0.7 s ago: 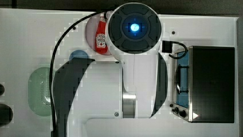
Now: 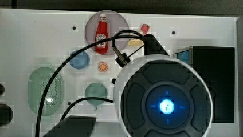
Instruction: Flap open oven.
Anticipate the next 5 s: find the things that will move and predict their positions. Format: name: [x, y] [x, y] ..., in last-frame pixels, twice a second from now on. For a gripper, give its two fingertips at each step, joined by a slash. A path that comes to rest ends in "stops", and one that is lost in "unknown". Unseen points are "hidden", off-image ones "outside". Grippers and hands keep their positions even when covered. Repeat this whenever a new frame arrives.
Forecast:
blue oven door with black handle: [183, 79] [183, 79] [183, 79] [183, 79] [183, 79] [183, 79] [183, 79] [183, 79] [182, 79] [176, 79] [165, 78]
robot gripper: [146, 80]/[133, 93] [160, 78]/[148, 92] [173, 76]/[164, 91] [182, 75]/[176, 90] [185, 75]/[183, 88] [184, 75]/[184, 86] [181, 76]/[181, 84] [180, 77]/[180, 82] [178, 77]/[178, 81] [171, 76]/[171, 80] [158, 76]/[158, 80]

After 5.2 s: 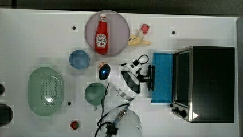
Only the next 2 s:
robot gripper: [151, 77]/[151, 81] [150, 78]/[150, 82] [144, 73]/[144, 82] [137, 68]/[137, 82] [132, 64]/[132, 82]

